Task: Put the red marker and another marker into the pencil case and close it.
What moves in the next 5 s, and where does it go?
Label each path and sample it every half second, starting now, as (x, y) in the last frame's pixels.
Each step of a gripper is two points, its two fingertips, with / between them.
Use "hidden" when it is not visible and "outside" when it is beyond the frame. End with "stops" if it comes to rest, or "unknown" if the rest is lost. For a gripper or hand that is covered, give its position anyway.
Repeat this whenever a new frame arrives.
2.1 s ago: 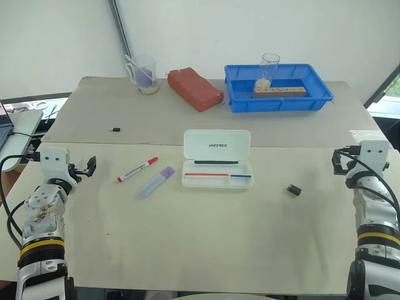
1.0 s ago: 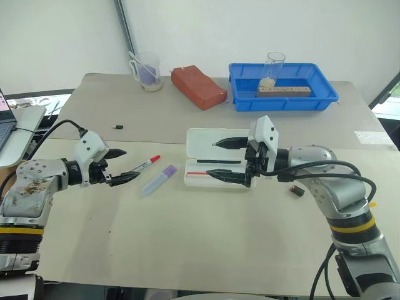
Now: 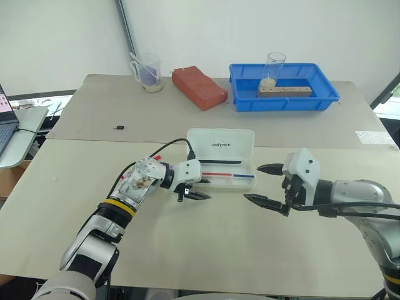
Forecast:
white translucent pencil case: (221, 159) (218, 170) (215, 182) stops
red-capped marker: (141, 168) (141, 168) (141, 168) (141, 168) (141, 168) (151, 170) (195, 181) (209, 189) (206, 191) (210, 191) (210, 191)
purple-capped marker: hidden hidden (159, 181) (159, 181) (159, 181) (159, 181) hidden (157, 181) (157, 181) (162, 177) (167, 172)
left gripper: (211, 197)/(211, 182) (207, 206)/(208, 191) (206, 224)/(206, 200) (187, 215)/(186, 190) (162, 190)/(159, 177) (150, 173)/(147, 168) (188, 185)/(188, 177) (201, 189)/(200, 179) (177, 169)/(166, 147) (160, 184)/(150, 172) (164, 179)/(159, 170)
right gripper: (243, 195)/(256, 169) (243, 195)/(256, 170) (242, 197)/(254, 172) (231, 189)/(242, 162) (213, 178)/(225, 149) (206, 173)/(217, 143) (233, 192)/(245, 165) (232, 194)/(245, 167) (220, 189)/(231, 159) (207, 192)/(215, 159) (222, 198)/(232, 169)

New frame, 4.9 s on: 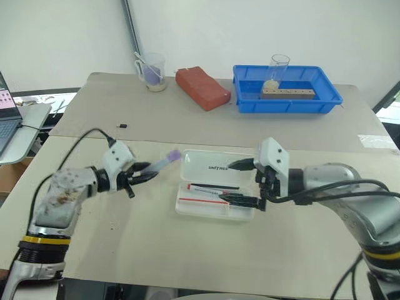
purple-capped marker: (160, 164) (194, 201) (197, 203) (199, 205) stops
small black eraser: hidden hidden hidden hidden hidden (299, 193) (299, 193) (264, 188) (242, 208) (243, 212) (243, 212)
left gripper: (159, 172)/(152, 164) (186, 207)/(186, 194) (189, 212)/(190, 192) (192, 216)/(194, 190) (196, 219)/(198, 189) (224, 201)/(226, 161) (229, 206)/(231, 166) (211, 222)/(215, 182) (205, 232)/(209, 193) (196, 221)/(198, 185) (179, 130)/(177, 128)
right gripper: (218, 196)/(227, 166) (238, 207)/(248, 181) (238, 206)/(249, 180) (239, 205)/(250, 178) (241, 204)/(253, 179) (287, 194)/(300, 175) (291, 196)/(299, 184) (258, 191)/(259, 185) (238, 211)/(239, 204) (238, 208)/(241, 186) (238, 175)/(247, 153)

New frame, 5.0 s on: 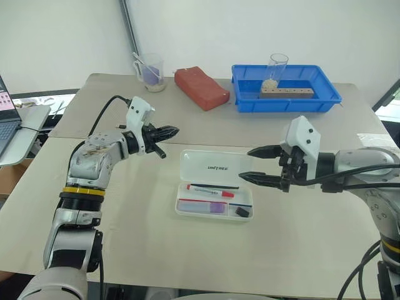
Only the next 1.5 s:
white translucent pencil case: (216, 185) (217, 189) (218, 200) (218, 202)
left gripper: (179, 130)/(177, 128) (191, 153)/(188, 150) (193, 196)/(192, 193) (177, 181)/(170, 159)
right gripper: (238, 175)/(247, 153) (229, 160)/(241, 136) (234, 198)/(239, 175) (255, 197)/(260, 176)

